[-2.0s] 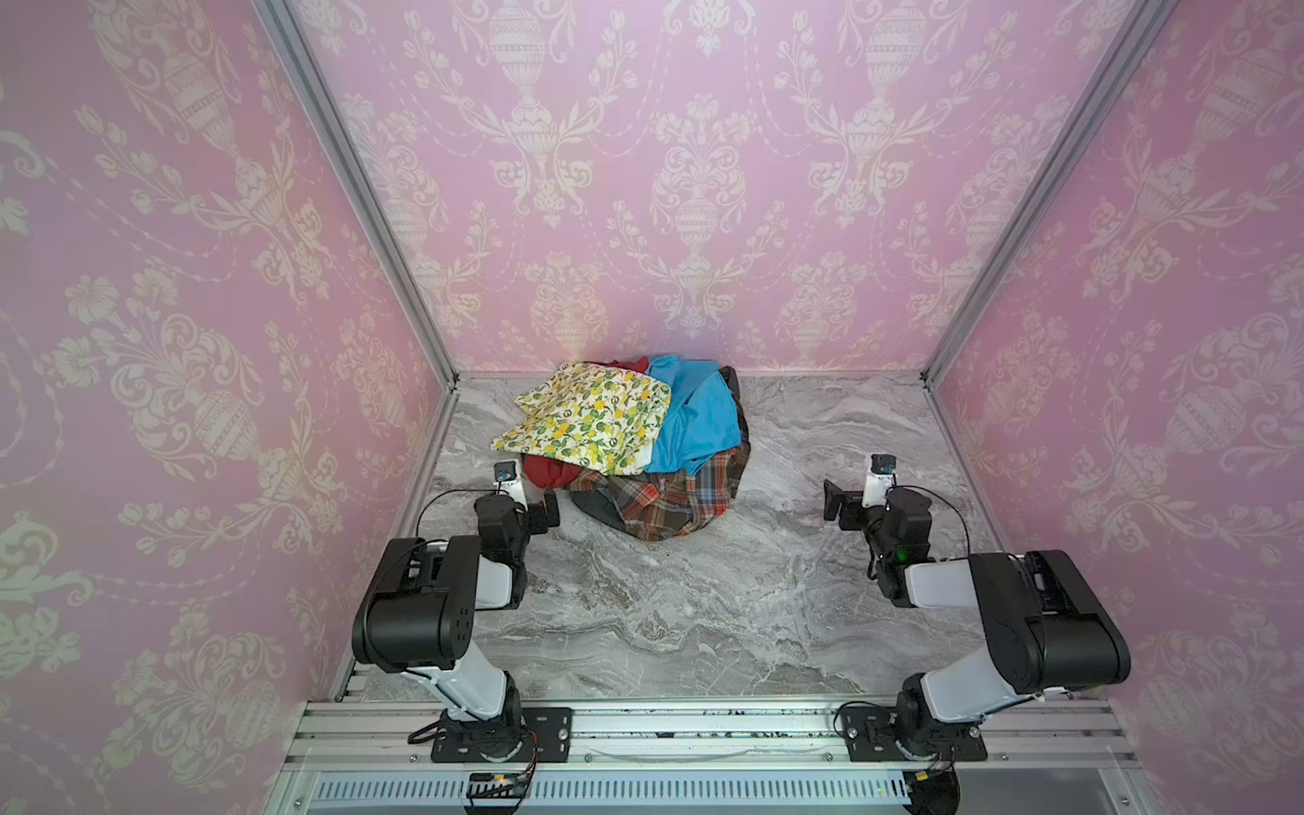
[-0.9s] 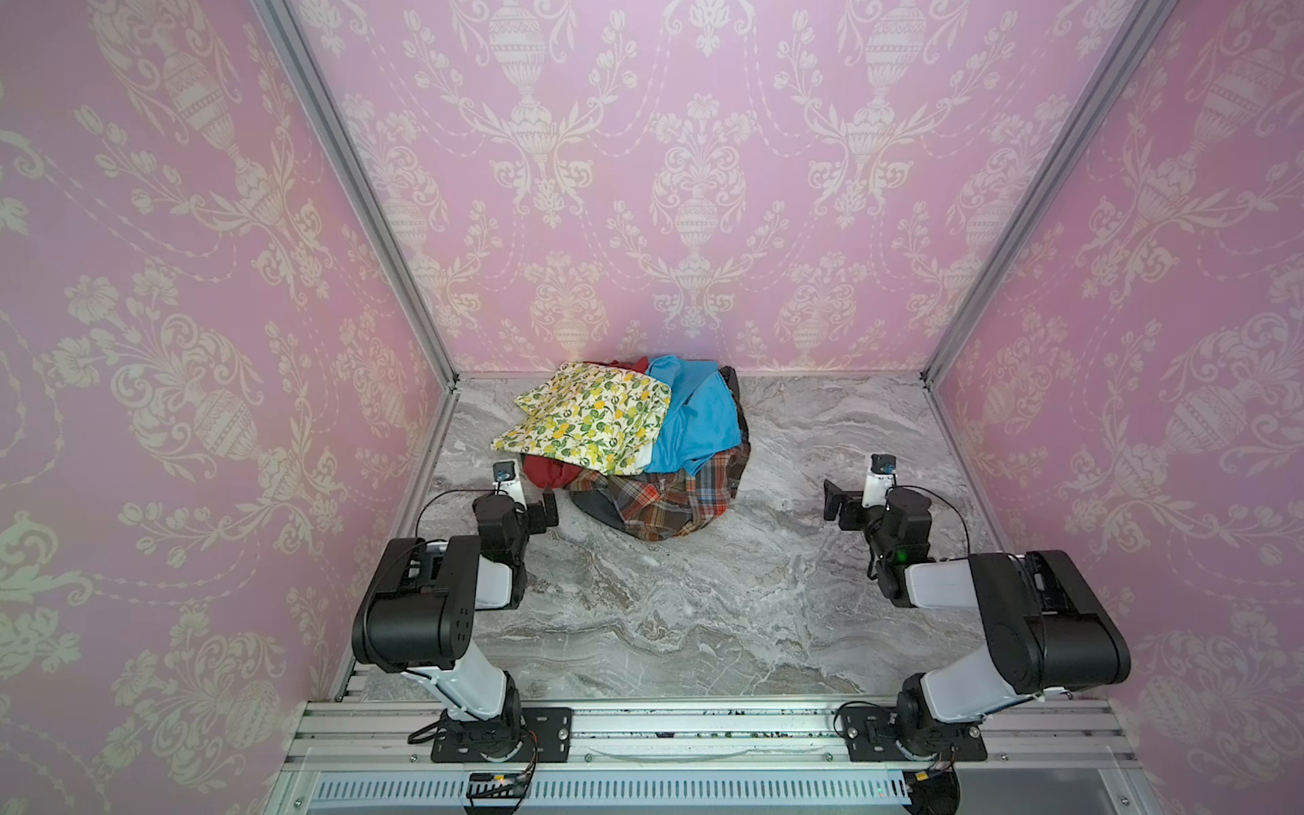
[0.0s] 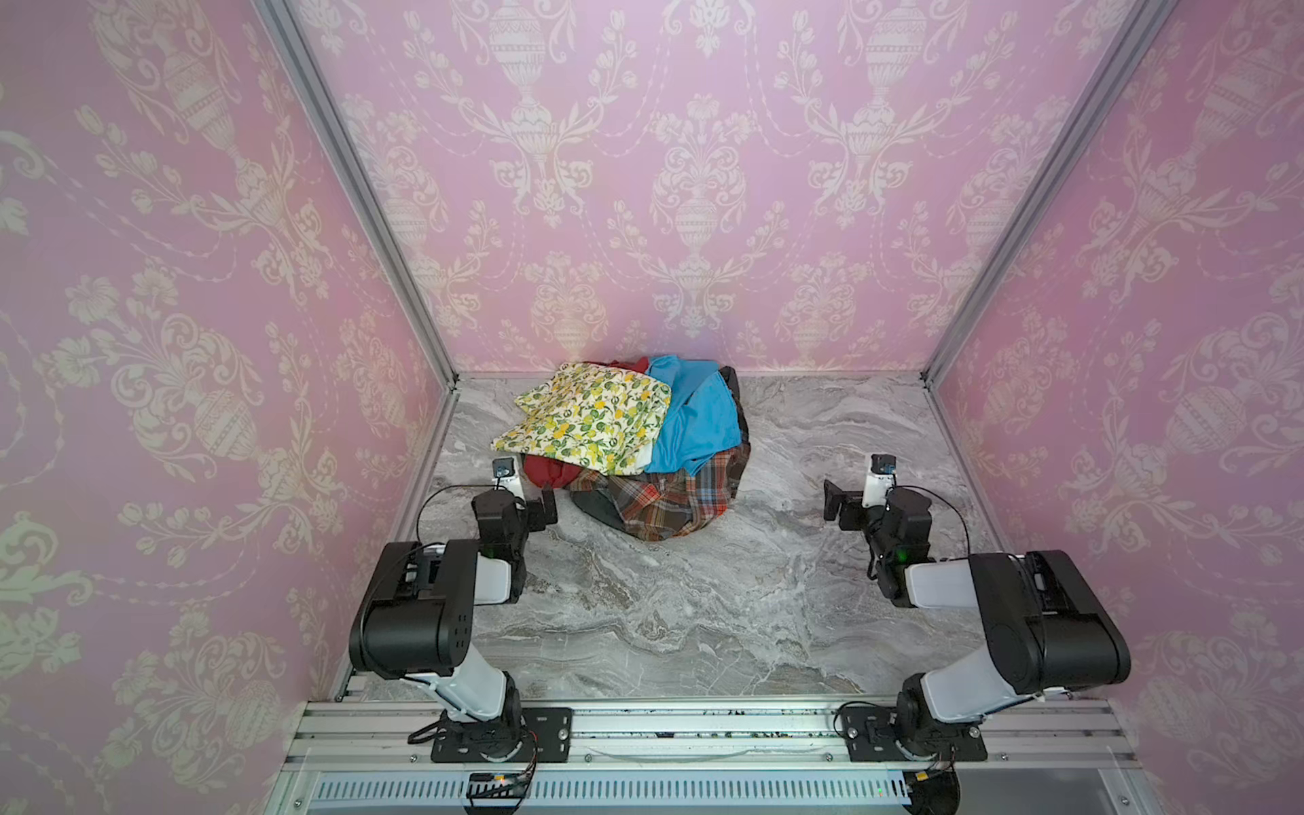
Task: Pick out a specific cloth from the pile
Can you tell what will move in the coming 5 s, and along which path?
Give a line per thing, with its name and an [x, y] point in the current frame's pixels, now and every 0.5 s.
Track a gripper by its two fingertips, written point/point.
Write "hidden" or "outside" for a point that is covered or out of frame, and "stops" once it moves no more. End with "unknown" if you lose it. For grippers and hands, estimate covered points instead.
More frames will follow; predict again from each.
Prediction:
plaid cloth: [668, 481] [668, 481] [668, 481] [668, 481] [668, 481] [672, 481] [677, 478] [683, 468] [685, 449] [672, 421] [669, 399]
blue cloth: [691, 414] [691, 414] [691, 414] [691, 414] [691, 414] [691, 414] [691, 412] [693, 407] [696, 391] [691, 377] hidden
robot's left gripper: [497, 490]/[546, 485] [489, 457]/[541, 453] [500, 434]/[552, 424] [540, 457]/[590, 446] [606, 510]/[656, 510] [626, 507]/[674, 510] [647, 508]/[657, 509] [659, 476]/[663, 477] [649, 422]/[653, 422] [644, 359]/[648, 359] [650, 314]/[655, 314]
robot's right gripper: [826, 482]/[873, 482] [824, 476]/[872, 475] [827, 437]/[877, 445] [789, 450]/[837, 456] [781, 455]/[827, 459] [783, 457]/[830, 462] [791, 465]/[839, 470] [792, 465]/[840, 470] [791, 467]/[839, 471] [787, 470]/[835, 472] [774, 459]/[820, 456]

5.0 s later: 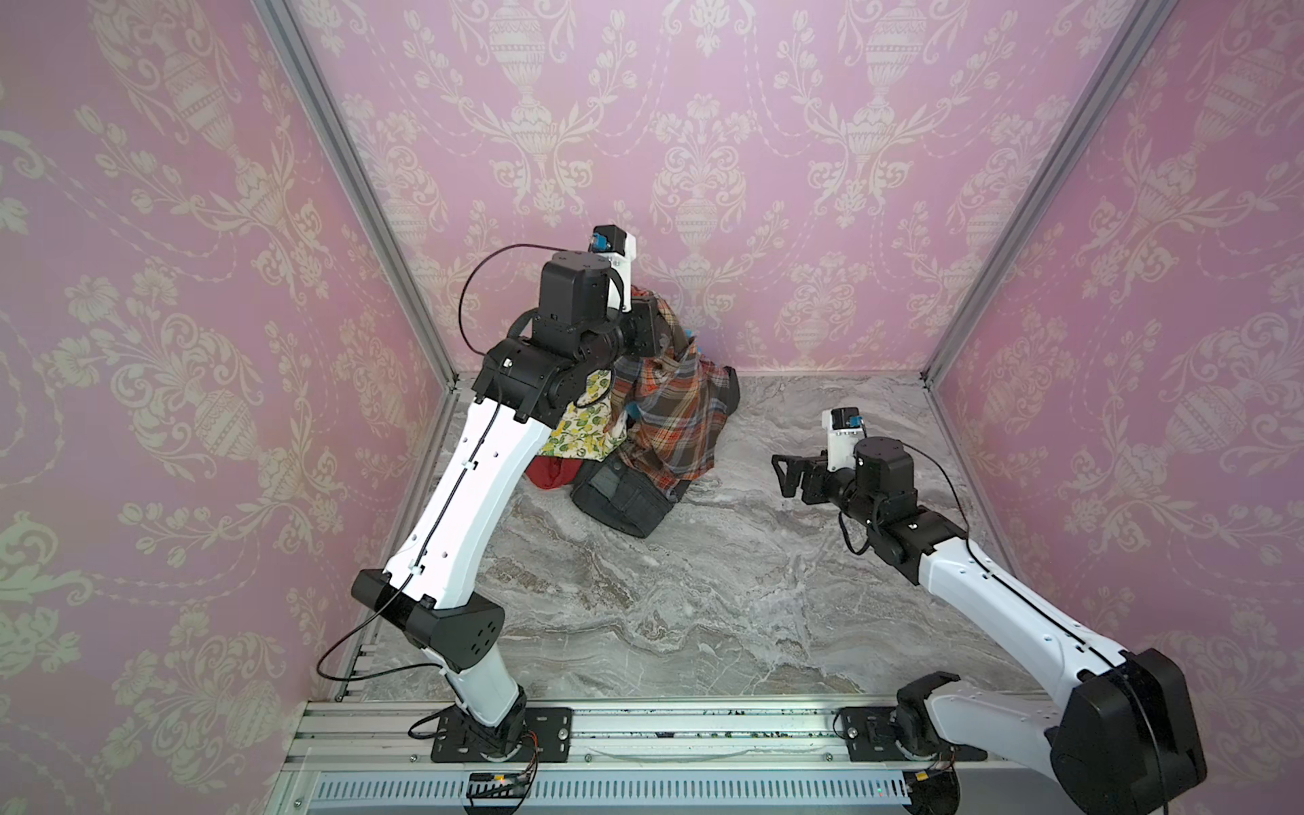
plaid cloth: [668, 397] [667, 388] [674, 392] [673, 375] [668, 384] [666, 371] [678, 350] [730, 330] [810, 316] [872, 335] [907, 405]
robot's left gripper: [651, 309]/[655, 309] [662, 256]/[667, 256] [684, 258]/[688, 258] [706, 286]/[710, 286] [637, 342]/[642, 341] [607, 393]/[629, 390] [601, 407]/[646, 402] [601, 407]/[650, 402] [614, 421]/[660, 416] [647, 438]/[692, 439] [665, 440]/[710, 444]
robot's right gripper: [773, 458]/[818, 454] [754, 445]/[796, 431] [677, 467]/[709, 435] [652, 388]/[696, 367] [709, 349]/[710, 349] [713, 317]/[714, 317] [725, 284]/[727, 284] [748, 250]/[749, 250] [848, 209]/[850, 209] [931, 238]/[933, 239] [966, 319]/[968, 320]

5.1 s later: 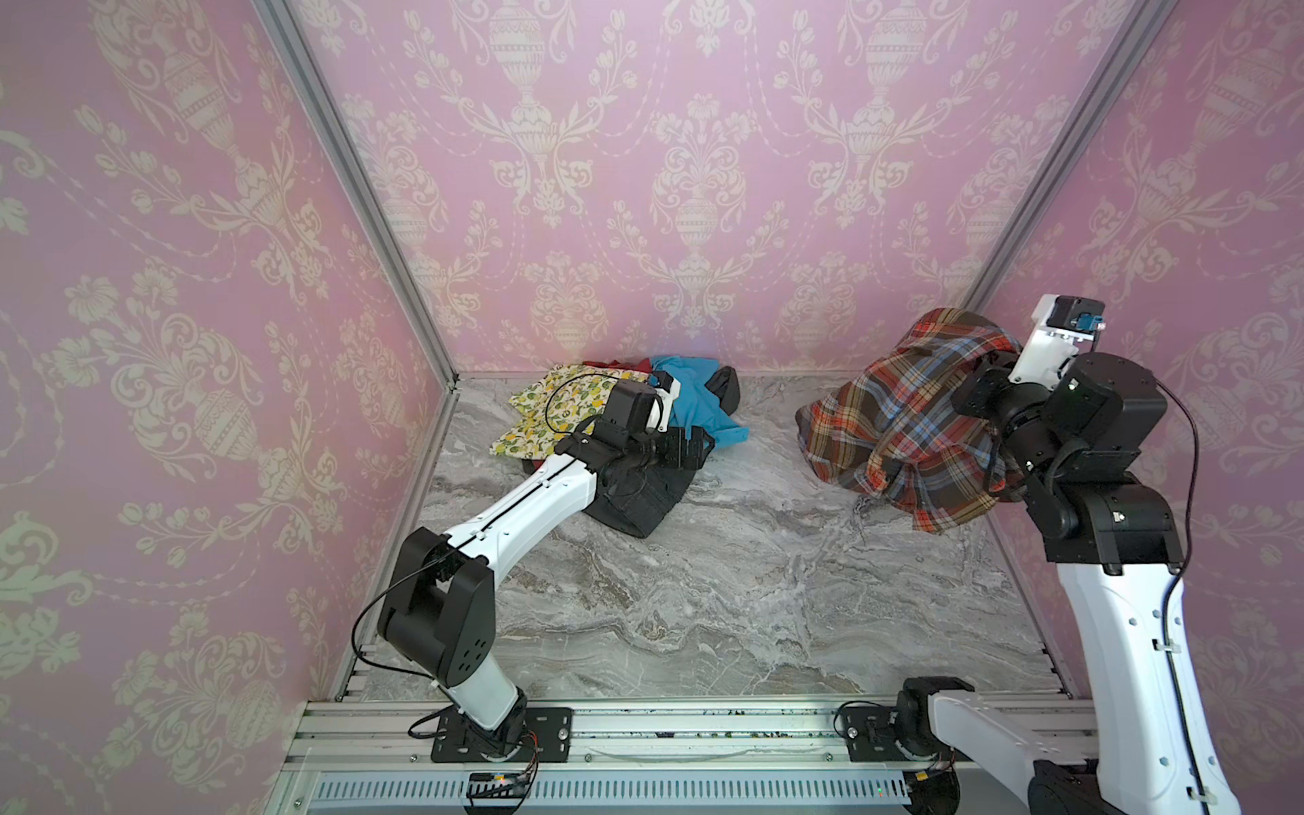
plaid cloth: [917, 424] [909, 504] [894, 555] [890, 572] [891, 576] [894, 573] [896, 570] [896, 570] [896, 570] [896, 566] [896, 559]
robot's left gripper: [668, 439]/[713, 443] [676, 439]/[721, 446] [682, 450]/[725, 458] [700, 465]/[742, 474] [707, 471]/[749, 480] [707, 473]/[749, 482] [707, 473]/[749, 483] [704, 473]/[747, 483] [672, 470]/[715, 475] stops
robot's right gripper: [977, 346]/[979, 347] [949, 434]/[951, 434] [925, 483]/[927, 484] [912, 540]/[913, 542] [910, 562]/[911, 563] [919, 536]/[930, 562] [920, 485]/[951, 535] [839, 454]/[888, 473] [799, 489]/[841, 492] [801, 508]/[808, 508] [830, 432]/[830, 432]

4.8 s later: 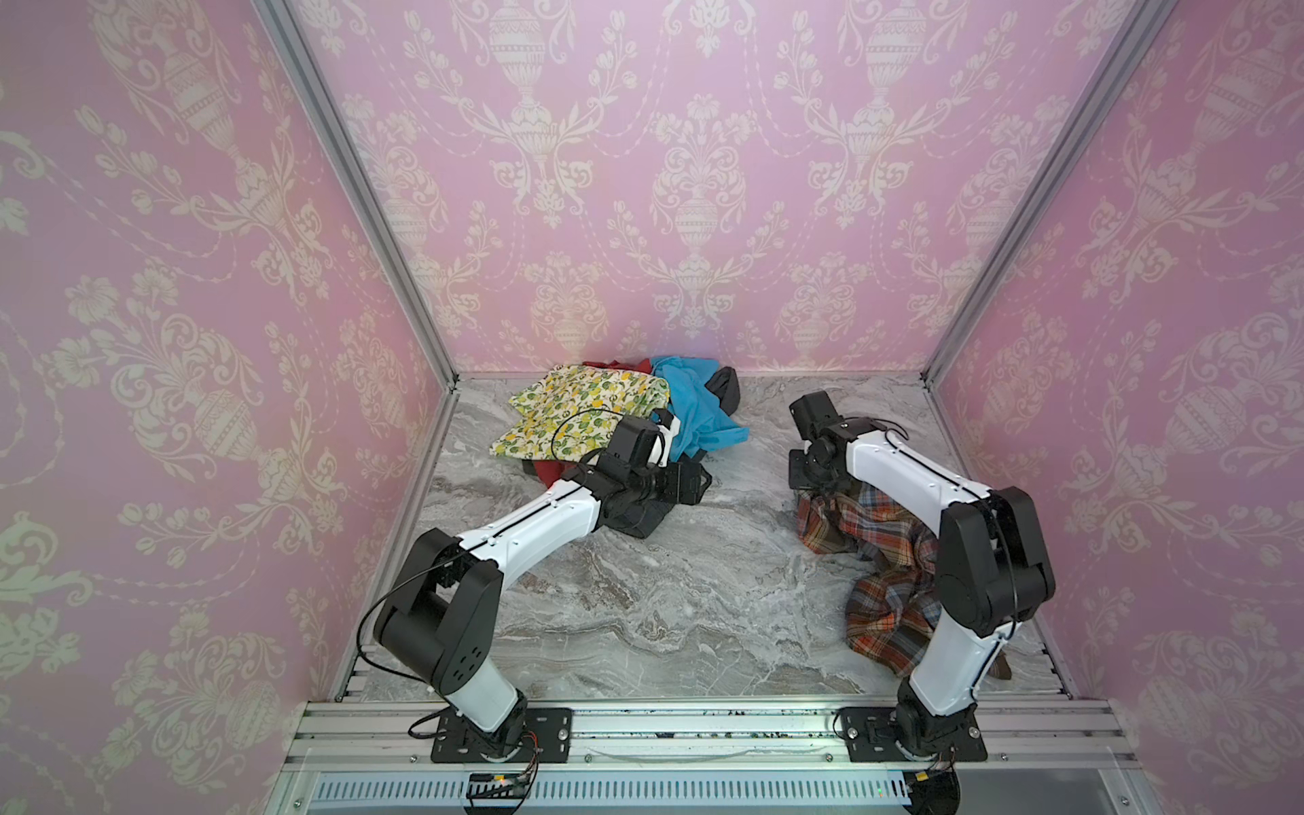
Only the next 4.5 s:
robot's left gripper: [666, 475]/[709, 480] [667, 473]/[710, 479] [668, 474]/[710, 479] [665, 474]/[707, 479] [659, 476]/[704, 482] [615, 446]/[664, 448] [528, 448]/[581, 438] [499, 499]/[548, 489] stops
robot's right gripper: [809, 480]/[810, 480] [886, 457]/[887, 457] [895, 591]/[896, 592] [902, 590]/[902, 591] [910, 553]/[926, 582] [900, 477]/[949, 516] [857, 454]/[915, 463] [837, 486]/[887, 488] stops

